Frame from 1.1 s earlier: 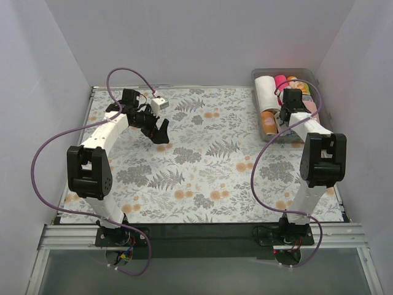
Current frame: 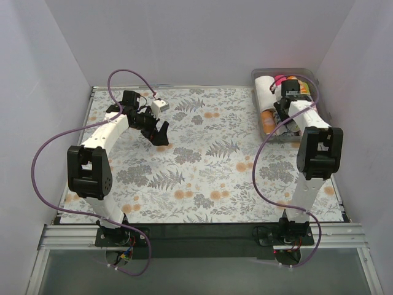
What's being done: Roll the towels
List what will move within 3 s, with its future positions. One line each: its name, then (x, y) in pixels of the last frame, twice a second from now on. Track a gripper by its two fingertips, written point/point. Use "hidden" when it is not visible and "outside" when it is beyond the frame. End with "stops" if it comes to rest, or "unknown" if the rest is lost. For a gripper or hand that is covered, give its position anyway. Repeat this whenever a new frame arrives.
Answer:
robot's left gripper: (160, 141)/(174, 138) (160, 142)/(174, 140) (160, 142)/(174, 140) (160, 142)/(174, 140) (160, 142)/(174, 140) (160, 141)/(174, 139) (160, 123)/(174, 121)
robot's right gripper: (289, 122)/(295, 119) (292, 127)/(297, 127) (290, 129)/(301, 128) (293, 126)/(305, 125) (296, 131)/(300, 131) (294, 129)/(302, 128) (274, 108)/(293, 101)

